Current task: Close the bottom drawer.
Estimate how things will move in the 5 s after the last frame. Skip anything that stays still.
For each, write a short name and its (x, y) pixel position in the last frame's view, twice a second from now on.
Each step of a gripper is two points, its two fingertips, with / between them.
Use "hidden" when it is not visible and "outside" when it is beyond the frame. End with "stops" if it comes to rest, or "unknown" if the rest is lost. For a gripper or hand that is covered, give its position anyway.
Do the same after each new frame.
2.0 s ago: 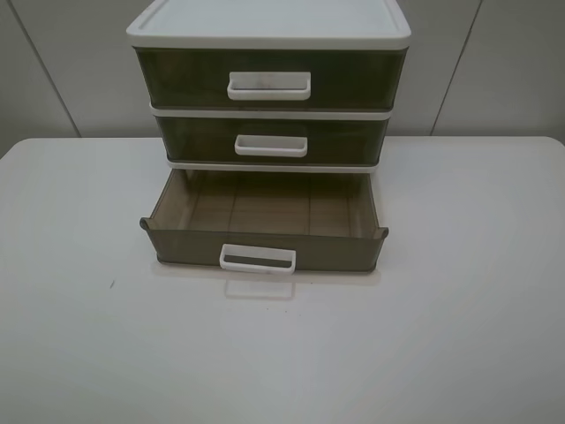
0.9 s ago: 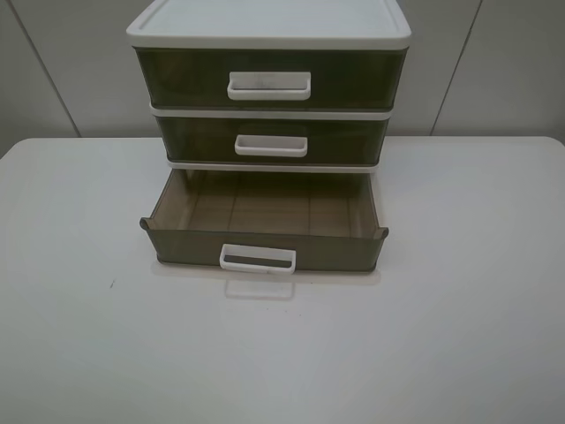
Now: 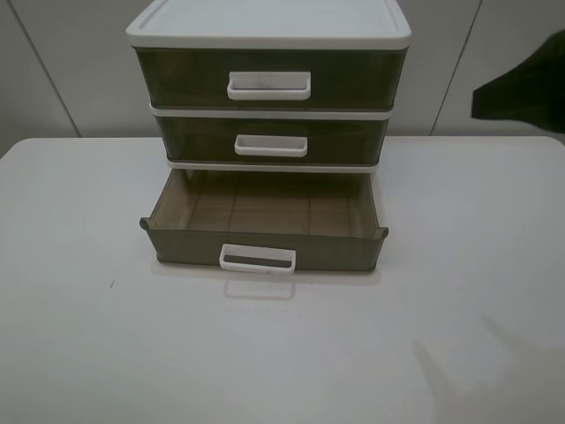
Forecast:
translucent olive drawer with white handle: (266, 215) (266, 215) (266, 215) (266, 215) (266, 215) (266, 215) (266, 215) (266, 215) (266, 215) (271, 211) (273, 199)
black robot gripper: (472, 116)/(475, 92) (297, 195)/(295, 172) (290, 296)/(263, 246) (279, 298)/(266, 252) (270, 307)/(266, 254) (268, 309)/(284, 247) (266, 298)/(283, 242) (263, 287)/(281, 238) (247, 304)/(264, 252) (239, 284)/(265, 242) (237, 252)/(271, 221)

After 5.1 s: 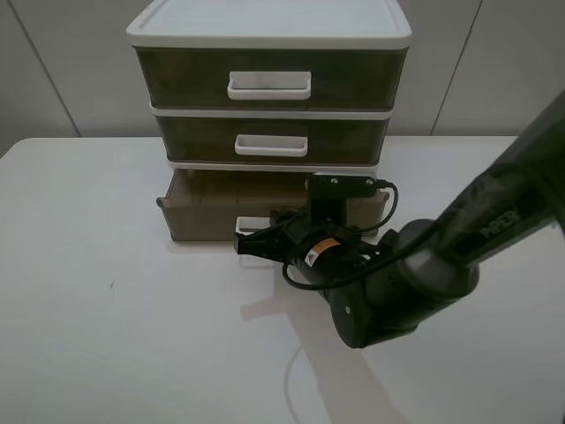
translucent olive drawer with white handle: (274, 196) (272, 188) (272, 183) (272, 179) stops
black robot gripper: (237, 245)/(272, 216) (229, 234)/(267, 207) (224, 229)/(265, 203) (225, 222)/(265, 197) (227, 212)/(267, 191) (235, 212)/(275, 189) (284, 220)/(314, 190) (352, 217)/(362, 178) outside outside outside

